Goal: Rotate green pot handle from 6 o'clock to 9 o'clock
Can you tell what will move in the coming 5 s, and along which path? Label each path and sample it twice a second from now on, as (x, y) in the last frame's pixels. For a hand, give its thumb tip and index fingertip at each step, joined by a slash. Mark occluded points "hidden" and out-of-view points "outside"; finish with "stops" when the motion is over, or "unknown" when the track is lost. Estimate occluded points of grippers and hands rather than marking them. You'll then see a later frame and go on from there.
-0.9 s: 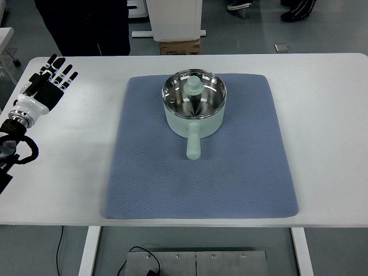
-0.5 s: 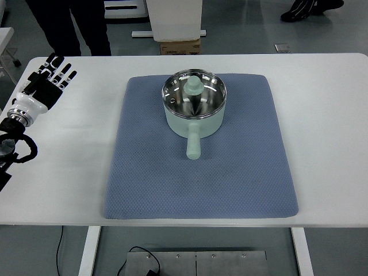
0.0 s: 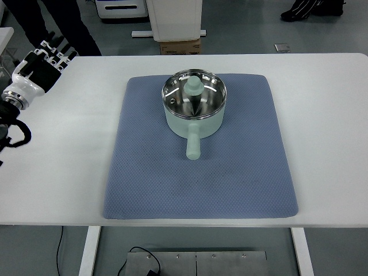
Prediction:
green pot with lid: (194, 107) (194, 107) (194, 107) (194, 107) (194, 107) (192, 106) (191, 106) (189, 105) (187, 105) stops
left robot hand: (60, 38)/(53, 32) (136, 12)/(144, 0) (187, 108)/(212, 77) (214, 170)/(249, 128) (201, 178)/(236, 139) (187, 176)/(220, 138) (175, 171)/(208, 135) (157, 163)/(187, 127) (139, 160)/(167, 124) (125, 150)/(149, 114) (116, 143)/(138, 108)

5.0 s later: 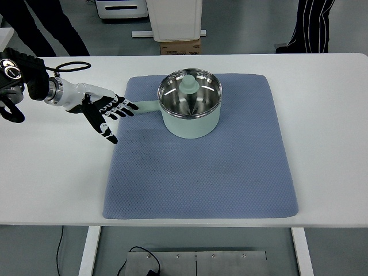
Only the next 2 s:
left robot hand: (116, 143)/(138, 108) (129, 104)/(147, 69) (141, 66)/(156, 30) (85, 39)/(87, 22) (39, 25)/(32, 22)

